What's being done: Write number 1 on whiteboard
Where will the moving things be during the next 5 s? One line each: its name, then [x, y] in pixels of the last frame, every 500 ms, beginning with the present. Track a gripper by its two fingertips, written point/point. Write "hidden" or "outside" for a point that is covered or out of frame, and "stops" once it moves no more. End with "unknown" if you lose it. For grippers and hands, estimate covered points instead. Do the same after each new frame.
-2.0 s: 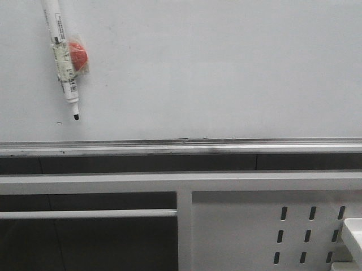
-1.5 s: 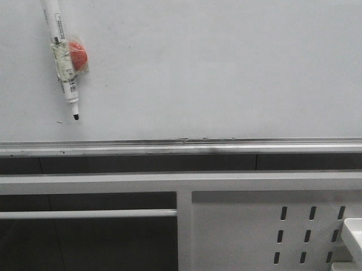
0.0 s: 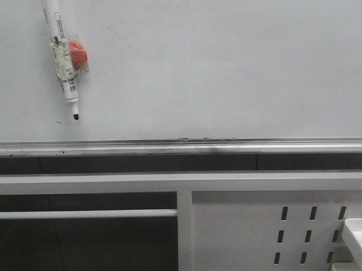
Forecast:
white marker with taped red magnet: [63, 54] [63, 54] [63, 54] [63, 54] [63, 54] [63, 54] [63, 54] [77, 50] [101, 45] [123, 60] [129, 73]
left gripper: outside outside outside [46, 86]/[0, 116] [79, 116]/[64, 135] [89, 100]/[83, 111] [89, 106]/[93, 116] [100, 107]/[98, 131] [118, 107]/[98, 151] [97, 115]/[106, 138] [91, 118]/[104, 139]
right gripper: outside outside outside outside outside outside outside outside outside [259, 11]/[269, 6] [167, 42]/[179, 36]

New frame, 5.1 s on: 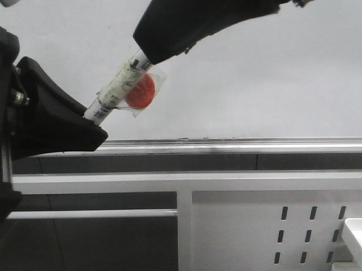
white marker with taped red magnet: [130, 76] [130, 81] [126, 79] [139, 53] [192, 17] [226, 1] [220, 1] [208, 19] [197, 68] [156, 76] [107, 73]
left gripper: [90, 119]/[103, 140] [90, 120]/[102, 141] [89, 121]/[102, 142] [61, 11]/[86, 36] outside outside outside outside outside outside [5, 102]/[23, 150]
right gripper: [144, 50]/[156, 44] [128, 58]/[146, 54] [133, 48]/[147, 46] [148, 21]/[162, 20] outside outside outside outside [203, 58]/[214, 56] [161, 51]/[175, 49] [109, 41]/[126, 39]

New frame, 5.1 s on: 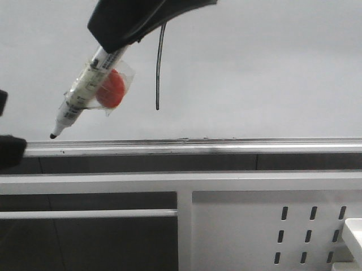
white marker with taped red magnet: [97, 72] [89, 62] [85, 60] [74, 55] [60, 63] [47, 71] [42, 69] [42, 66] stops
left gripper: [5, 102]/[23, 150] [57, 96]/[83, 133] [59, 89]/[86, 113] [51, 89]/[80, 110] [54, 98]/[72, 114] [57, 106]/[65, 119] [64, 105]/[72, 114] [67, 102]/[72, 111] [64, 102]/[62, 112] [43, 99]/[23, 118] [36, 105]/[0, 135]
right gripper: [99, 40]/[116, 37] [91, 24]/[108, 24] [88, 23]/[105, 23] [85, 16]/[102, 14] outside outside outside outside outside outside outside

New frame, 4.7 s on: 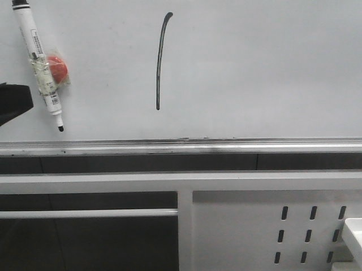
left gripper: [30, 97]/[0, 121] [40, 110]/[0, 144] [111, 122]/[52, 175] outside outside outside outside outside outside outside outside

